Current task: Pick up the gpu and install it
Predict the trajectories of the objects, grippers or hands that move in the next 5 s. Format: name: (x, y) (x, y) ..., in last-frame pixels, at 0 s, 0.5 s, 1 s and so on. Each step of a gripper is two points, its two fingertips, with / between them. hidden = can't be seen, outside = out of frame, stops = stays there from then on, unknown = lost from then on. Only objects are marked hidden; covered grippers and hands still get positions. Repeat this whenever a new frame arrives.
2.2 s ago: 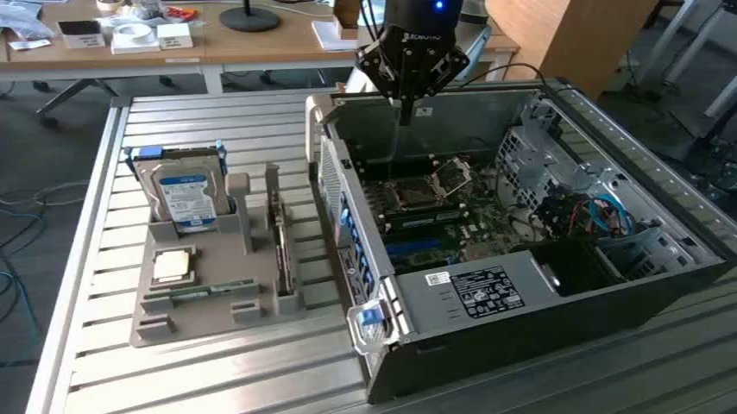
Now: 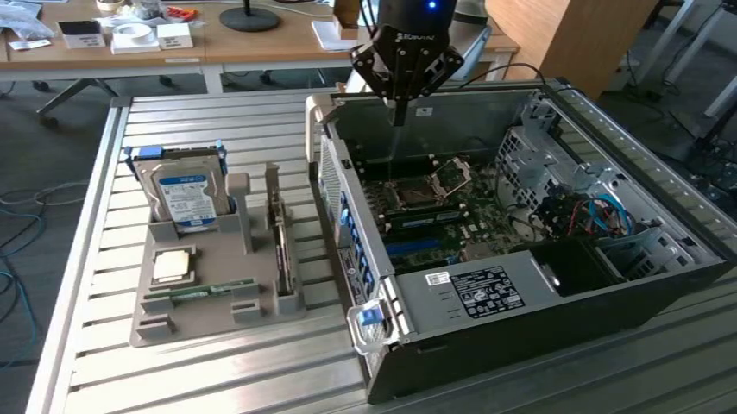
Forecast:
gripper: (396, 121)/(395, 121) (392, 121)/(392, 122) (389, 122)/(388, 122) (384, 122)/(384, 122) (379, 123)/(379, 123) (375, 123)/(374, 123) (370, 124)/(369, 124) (364, 124)/(363, 124) (357, 125)/(357, 125) (350, 125)/(350, 125) (343, 126)/(343, 126)

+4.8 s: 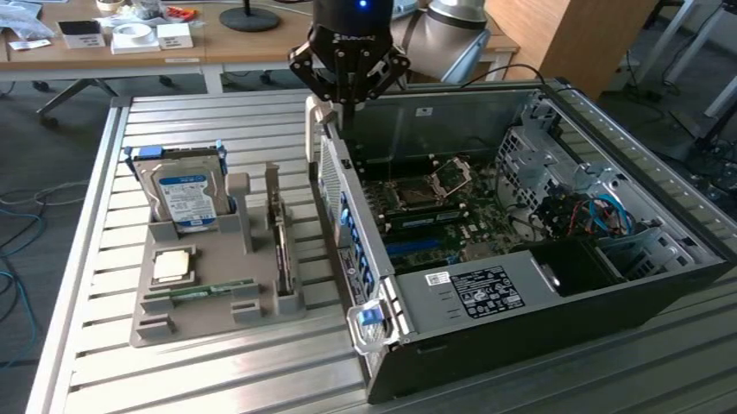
gripper: (346, 126)/(345, 126) (339, 126)/(338, 126) (332, 127)/(331, 127) (325, 128)/(325, 128) (319, 128)/(318, 128) (313, 129)/(312, 129) (306, 129)/(306, 129) (299, 130)/(298, 130) (293, 131)/(292, 131) (287, 131)/(287, 131) (281, 132)/(281, 132)

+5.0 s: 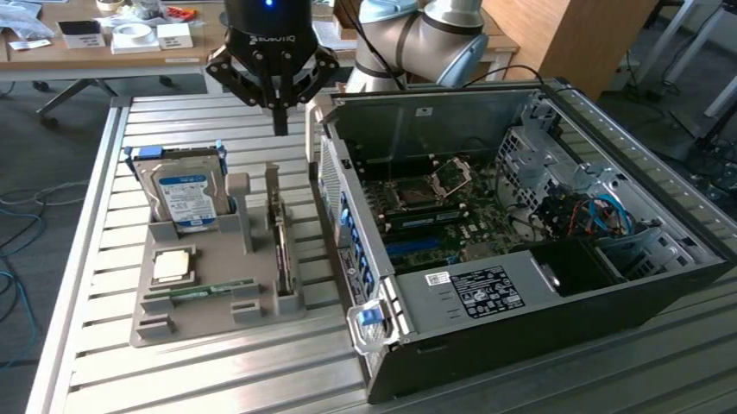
gripper: (281, 132)/(281, 132) (279, 132)/(278, 132) (278, 132)/(278, 132) (275, 132)/(274, 132) (270, 133)/(270, 133) (268, 133)/(267, 133) stops

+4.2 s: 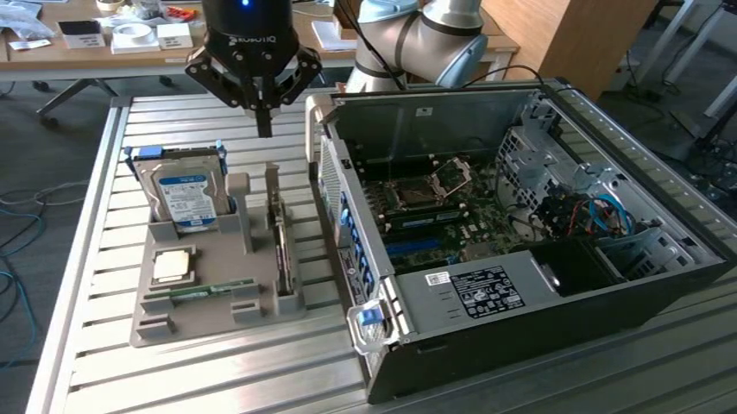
gripper: (266, 133)/(265, 133) (266, 135)/(265, 135) (266, 139)/(265, 139) (265, 142)/(265, 142) (265, 145)/(264, 145) (265, 148)/(264, 148) (265, 150)/(264, 150) (264, 151)/(264, 151) stops

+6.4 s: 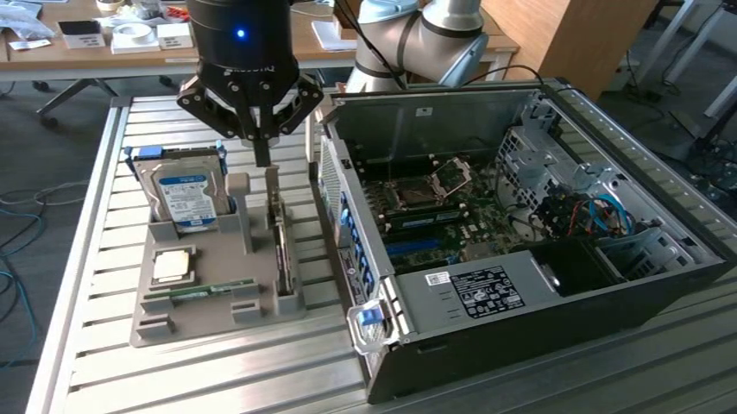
gripper: (264, 162)/(264, 162) (264, 162)/(264, 162) (264, 162)/(264, 162) (266, 162)/(262, 163) (278, 161)/(250, 163) (282, 160)/(246, 163) stops

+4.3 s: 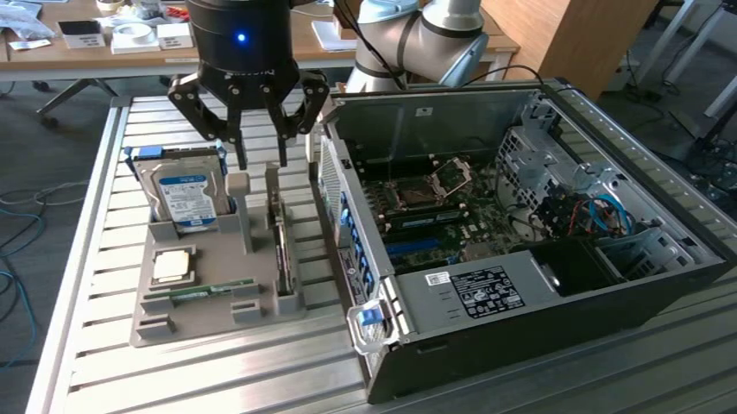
gripper: (282, 162)/(246, 165) (282, 164)/(246, 167) (283, 167)/(247, 170) (283, 169)/(247, 172) (283, 171)/(248, 174) (283, 173)/(248, 176) (283, 177)/(248, 180) (284, 181)/(249, 184) (284, 186)/(250, 189) (284, 190)/(251, 193) (285, 192)/(251, 195)

